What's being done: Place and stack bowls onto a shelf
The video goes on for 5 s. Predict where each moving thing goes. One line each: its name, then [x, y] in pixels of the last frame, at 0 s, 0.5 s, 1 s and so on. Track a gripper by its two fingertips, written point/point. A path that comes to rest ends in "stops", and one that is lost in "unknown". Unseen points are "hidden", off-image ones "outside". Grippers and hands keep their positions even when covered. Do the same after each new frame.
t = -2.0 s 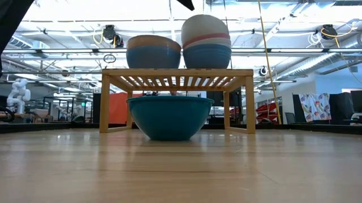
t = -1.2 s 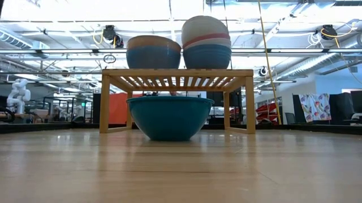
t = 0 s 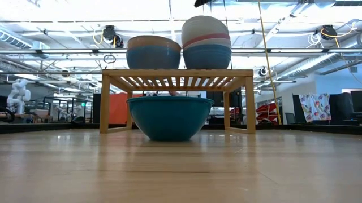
white bowl: [205, 33] [207, 39] [206, 44] [204, 45] [206, 45] stops
left gripper: outside outside outside outside outside outside outside outside outside [128, 10]/[123, 8] [132, 18]/[117, 16]
right gripper: [196, 7]/[194, 5] [189, 25]/[187, 23] [200, 13]/[198, 11] [201, 2]/[199, 0] [195, 15]/[193, 13] [193, 32]/[191, 30] [194, 31]/[192, 29] outside outside outside outside

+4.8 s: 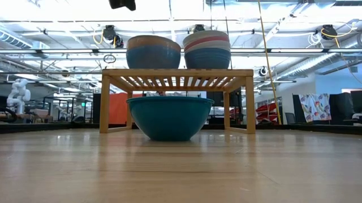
teal plastic bowl: [170, 117] [170, 117] [170, 117] [170, 117] [170, 117] [170, 117] [171, 117] [173, 117] [159, 92] [124, 44] [110, 20]
left gripper: [133, 10]/[115, 8] [130, 30]/[120, 28] [126, 50]/[125, 48] [122, 59]/[126, 59] [136, 65]/[139, 63] [139, 81]/[143, 81] [141, 99]/[147, 99] [149, 107]/[153, 105] [146, 74]/[149, 71] outside outside

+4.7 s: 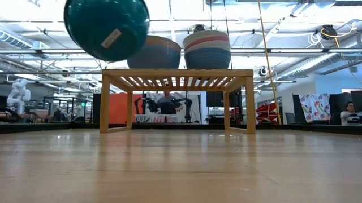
teal plastic bowl: [106, 24] [113, 18] [120, 13] [127, 11] [136, 22] [146, 34] [151, 41] [151, 41] hidden hidden hidden
left gripper: outside outside outside outside outside outside [144, 22]/[146, 20] [148, 16]/[150, 14] [151, 18]/[152, 16] [152, 25]/[155, 24] [154, 33]/[157, 32]

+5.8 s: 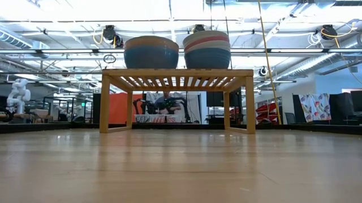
left gripper: outside outside outside outside outside outside outside outside outside [62, 8]/[62, 5] [72, 22]/[73, 19]
right gripper: outside outside outside outside outside outside outside outside [286, 3]/[286, 0] [280, 13]/[281, 10] [278, 19]/[279, 15]

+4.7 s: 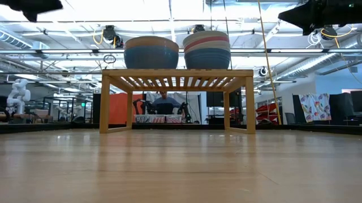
left gripper: [62, 8]/[62, 5] [79, 32]/[80, 28] [85, 39]/[86, 35] [92, 47]/[93, 43] [96, 55]/[97, 52] [93, 62]/[93, 59] [92, 67]/[92, 63] [90, 72]/[90, 68] stops
right gripper: [278, 17]/[279, 14] [277, 20]/[278, 16] [276, 24]/[277, 21] [275, 29]/[275, 26] [274, 32]/[274, 30] [272, 37]/[273, 34] [269, 42]/[270, 39] stops

